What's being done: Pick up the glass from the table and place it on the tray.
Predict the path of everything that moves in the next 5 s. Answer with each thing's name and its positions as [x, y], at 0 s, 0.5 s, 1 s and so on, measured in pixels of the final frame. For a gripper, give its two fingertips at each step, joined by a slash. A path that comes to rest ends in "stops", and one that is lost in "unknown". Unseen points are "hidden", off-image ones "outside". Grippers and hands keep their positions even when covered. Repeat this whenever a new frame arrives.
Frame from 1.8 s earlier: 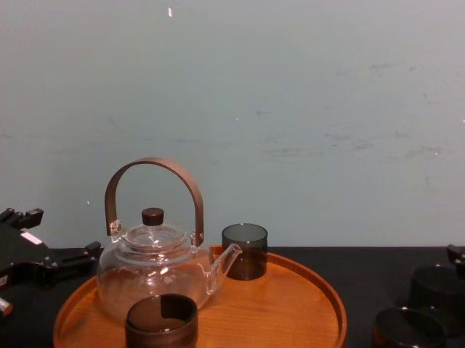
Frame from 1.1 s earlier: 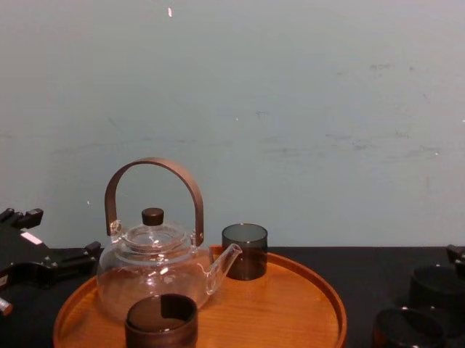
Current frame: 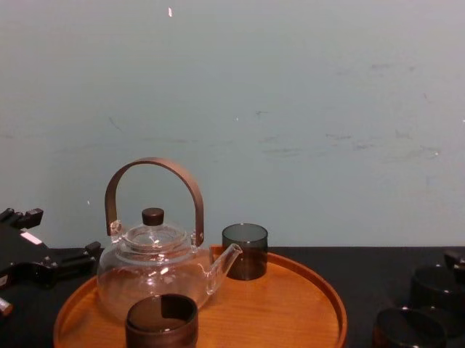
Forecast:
right gripper: [448, 258]/[464, 229] [442, 279]/[464, 248] [432, 302]/[464, 268] [413, 327]/[464, 289] [411, 344]/[464, 304] [409, 347]/[463, 324] [401, 347]/[455, 335] [393, 347]/[446, 333] [378, 347]/[429, 331] [373, 347]/[422, 326] [368, 347]/[414, 320]

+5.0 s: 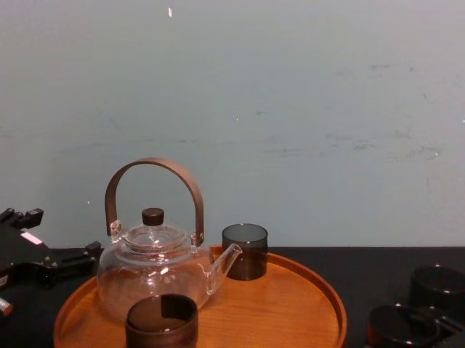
smoked glass cup: [403, 341] [400, 336] [393, 327] [350, 308] [301, 302] [271, 310] [263, 319] [263, 323] [261, 326] stops
right gripper: [368, 347]/[414, 320] [366, 346]/[411, 316] [359, 339]/[402, 306] [316, 319]/[358, 286] [268, 315]/[311, 279] [239, 325]/[282, 287] [231, 335]/[274, 297] [231, 339]/[273, 301] [232, 341]/[278, 301] [251, 345]/[299, 309] [303, 347]/[351, 323]

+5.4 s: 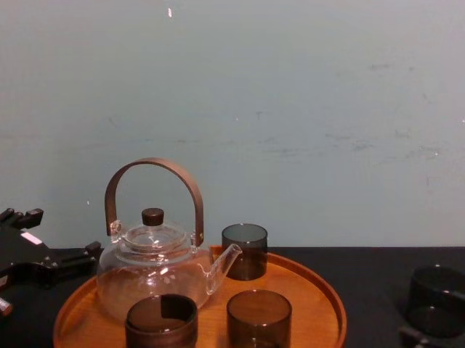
smoked glass cup: [440, 301] [440, 301] [440, 301] [440, 301] [439, 300] [439, 299] [434, 298] [434, 298] [434, 298] [433, 289] [405, 273]
right gripper: [356, 347]/[403, 336] [418, 347]/[463, 324] [437, 320]/[464, 286] [432, 301]/[464, 270] [421, 296]/[463, 270] [411, 290]/[458, 272] [403, 289]/[447, 270] [406, 288]/[447, 271] [406, 288]/[447, 271] [404, 279]/[446, 261] [376, 263]/[417, 244]

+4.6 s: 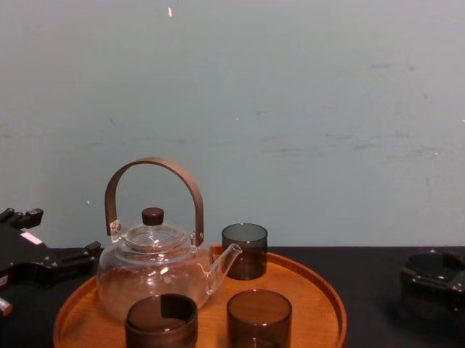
smoked glass cup: [433, 287] [398, 269] [361, 255] [326, 257] [307, 260] [299, 268] [293, 275] [291, 283] stops
right gripper: [404, 276]/[446, 259] [369, 260]/[410, 241] [332, 246]/[372, 226] [299, 251]/[336, 227] [281, 256]/[317, 231] [272, 262]/[307, 239] [266, 269]/[301, 246] [265, 274]/[301, 249] [274, 271]/[312, 245] [292, 261]/[332, 234] [323, 247]/[365, 220]

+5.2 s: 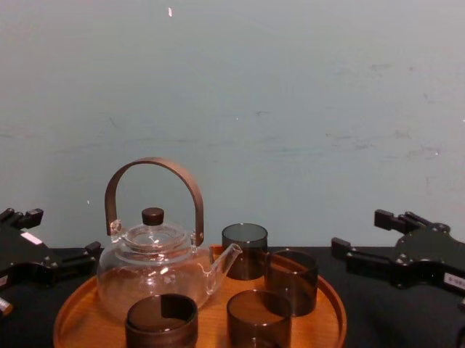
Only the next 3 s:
right gripper: [336, 246]/[379, 218] [371, 244]/[416, 217] [428, 241]/[464, 216] outside outside outside outside

